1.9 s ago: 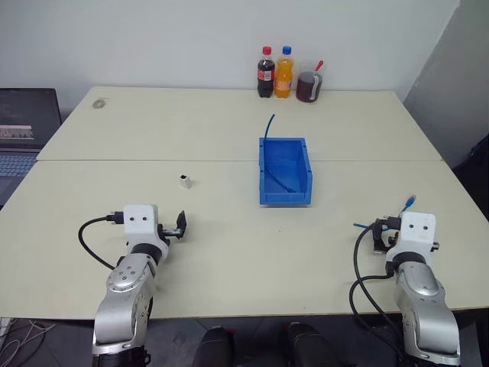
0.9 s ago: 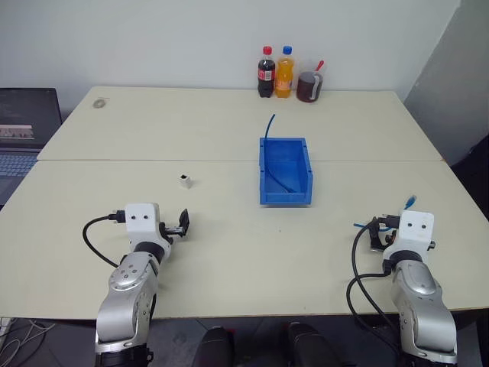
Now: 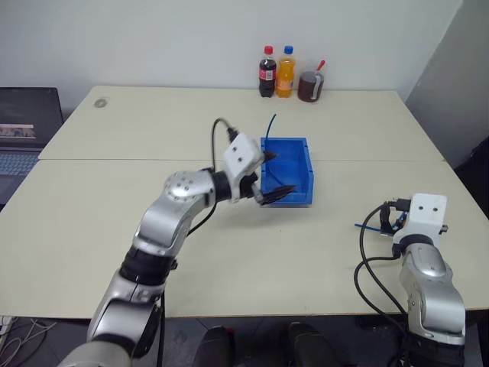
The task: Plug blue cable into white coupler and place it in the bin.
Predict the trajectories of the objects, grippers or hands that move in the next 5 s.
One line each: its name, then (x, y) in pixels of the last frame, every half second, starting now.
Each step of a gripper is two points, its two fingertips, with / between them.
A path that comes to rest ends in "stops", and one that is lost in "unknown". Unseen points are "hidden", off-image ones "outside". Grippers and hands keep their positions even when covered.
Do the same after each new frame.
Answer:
blue ethernet cable: (392, 220) (392, 220) (392, 220) (390, 221) (387, 222) (367, 220) (336, 223) (308, 250) (285, 269) (276, 265) (278, 274)
left gripper: (277, 154)/(296, 187) (322, 168)/(326, 205) (323, 171)/(326, 208) (320, 175)/(323, 211) (316, 178)/(319, 214) (290, 185)/(295, 223) (244, 202)/(256, 240) (220, 228)/(240, 265) (211, 256)/(230, 300) (203, 263)/(219, 309) (196, 262)/(212, 305)
right gripper: (424, 206)/(386, 204) (436, 203)/(404, 196) (421, 209)/(398, 203) (406, 208)/(390, 205) (389, 206)/(382, 205) (356, 205)/(353, 207) (319, 211)/(317, 214) (291, 241)/(290, 244) (265, 264)/(264, 267) (254, 255)/(254, 258) (293, 214)/(290, 228)

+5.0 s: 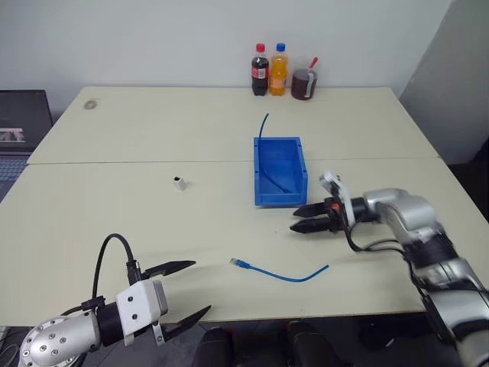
blue ethernet cable: (278, 274) (276, 274) (275, 274) (281, 267) (285, 256) (287, 264) (275, 271) (276, 270) (275, 270) (277, 272) (285, 260)
left gripper: (196, 262)/(212, 305) (193, 249)/(207, 288) (196, 255)/(207, 295) (199, 256)/(210, 298) (202, 252)/(213, 294) (211, 248)/(219, 292) (225, 255)/(227, 298) (230, 264)/(231, 290) (231, 263)/(231, 275) (231, 261)/(231, 270) (239, 260)/(239, 268)
right gripper: (293, 214)/(290, 228) (292, 232)/(285, 258) (280, 257)/(279, 289) (282, 261)/(282, 278) (286, 255)/(286, 258) (292, 262)/(292, 265) (279, 269)/(279, 272) (279, 267)/(279, 270) (276, 268)/(276, 271) (277, 268)/(277, 272) (285, 236)/(288, 259)

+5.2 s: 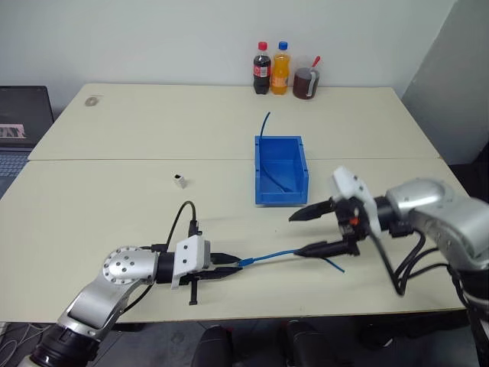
blue ethernet cable: (289, 254) (292, 249) (293, 249) (293, 249) (294, 252) (306, 244) (316, 229) (312, 218) (308, 217) stops
left gripper: (242, 260)/(243, 268) (250, 249)/(250, 260) (246, 240)/(245, 263) (230, 233)/(235, 269) (224, 232)/(233, 269) (230, 229)/(240, 262) (246, 226)/(251, 258) (262, 224)/(256, 259) (260, 221)/(259, 249) (261, 223)/(262, 242) (259, 226)/(262, 237)
right gripper: (289, 220)/(293, 253) (284, 231)/(283, 265) (276, 227)/(272, 258) (265, 233)/(263, 261) (262, 243)/(261, 258) (271, 238)/(270, 244) (278, 225)/(278, 231) (272, 219)/(273, 224) (269, 218)/(270, 224) stops

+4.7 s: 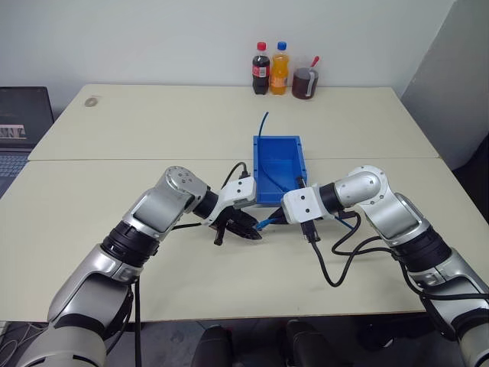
blue ethernet cable: (307, 216) (308, 217) (304, 206) (306, 162) (309, 150) (310, 165) (311, 169) (313, 168) (315, 166) (319, 166) (321, 167)
left gripper: (259, 226)/(262, 238) (260, 226)/(263, 236) (257, 223)/(261, 231) (269, 209)/(271, 214) (274, 213)/(276, 217) (272, 227)/(275, 233) (274, 233)/(276, 239) (275, 235)/(277, 241) (255, 220)/(259, 241) (189, 202)/(212, 220) (150, 187)/(184, 194)
right gripper: (268, 217)/(269, 223) (268, 218)/(270, 229) (279, 189)/(278, 206) (280, 199)/(275, 213) (277, 215)/(275, 226) (270, 212)/(269, 222) (266, 212)/(265, 219) (268, 213)/(268, 217) (272, 206)/(272, 209) (277, 199)/(277, 202) (279, 198)/(279, 201)

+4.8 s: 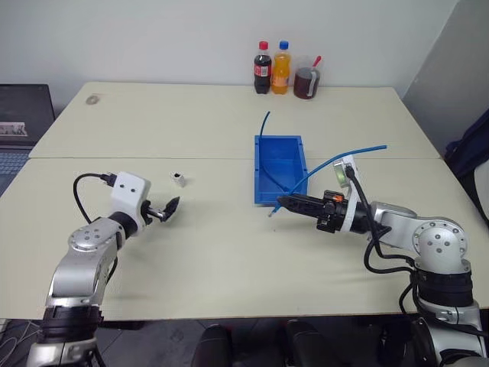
blue ethernet cable: (319, 167) (322, 166) (325, 165) (321, 168) (296, 180) (282, 199) (285, 192) (287, 185) (283, 194) (279, 203) (276, 211)
white coupler: (178, 180) (178, 180) (178, 181) (192, 195) (248, 239) (259, 238) (261, 239) (261, 239) (261, 239) (260, 240) (258, 242)
left gripper: (143, 190)/(180, 196) (161, 182)/(189, 191) (176, 177)/(195, 186) (192, 193)/(201, 200) (249, 234)/(254, 249) (261, 232)/(267, 246) (261, 233)/(267, 247) (262, 235)/(266, 249) (262, 235)/(267, 250) stops
right gripper: (277, 199)/(277, 202) (280, 197)/(281, 200) (283, 195)/(284, 198) (282, 198)/(282, 201) (266, 211)/(267, 215) (255, 226)/(254, 233) (258, 224)/(257, 231) (258, 217)/(258, 223) (258, 223)/(258, 230) (256, 228)/(255, 234) (253, 230)/(253, 237)

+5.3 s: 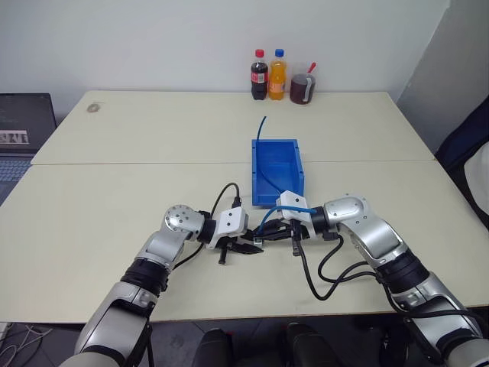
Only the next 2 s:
blue ethernet cable: (276, 212) (272, 209) (301, 136) (291, 132) (285, 135)
white coupler: (258, 242) (258, 242) (263, 191) (273, 176) (277, 174)
left gripper: (259, 238)/(264, 251) (259, 238)/(264, 252) (242, 195)/(255, 225) (229, 185)/(251, 212) (222, 180)/(248, 203)
right gripper: (253, 230)/(253, 237) (252, 229)/(252, 235) (267, 169)/(267, 173) (275, 146)/(275, 149) (280, 138)/(280, 141)

